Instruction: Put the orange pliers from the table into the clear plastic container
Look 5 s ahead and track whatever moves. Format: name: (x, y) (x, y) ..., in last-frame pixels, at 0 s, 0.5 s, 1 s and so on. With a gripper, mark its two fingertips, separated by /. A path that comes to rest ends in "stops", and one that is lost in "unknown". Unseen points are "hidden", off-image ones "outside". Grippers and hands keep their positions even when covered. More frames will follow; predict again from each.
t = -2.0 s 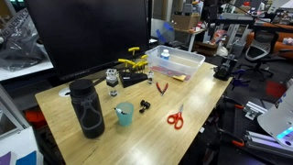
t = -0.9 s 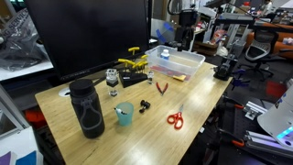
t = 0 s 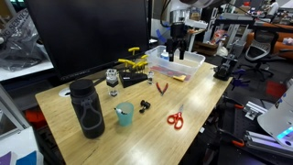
gripper: (181, 59)/(172, 61) (176, 70)/(164, 73) (176, 70)/(164, 72) (172, 81)/(158, 81) (172, 85)/(158, 84) (172, 87)/(158, 85) (172, 90)/(158, 87) (171, 90)/(158, 88) (165, 89)/(158, 87) (164, 89)/(158, 87) (164, 85)/(158, 83)

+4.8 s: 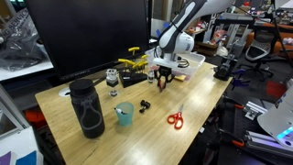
orange-handled pliers: (162, 85) (160, 80) (162, 71) (165, 61) (168, 52) (174, 48) (179, 53) (180, 61) (176, 67) (172, 72) (172, 72)
gripper: (165, 87)/(159, 85) (162, 82)/(156, 80) (164, 79)/(157, 77) (163, 66)/(157, 63) (171, 56)/(166, 53) (176, 51)/(173, 46) (180, 58)/(178, 53) (177, 67)/(175, 62) (178, 69)/(173, 61) (177, 69)/(172, 60) (174, 61)/(168, 51)

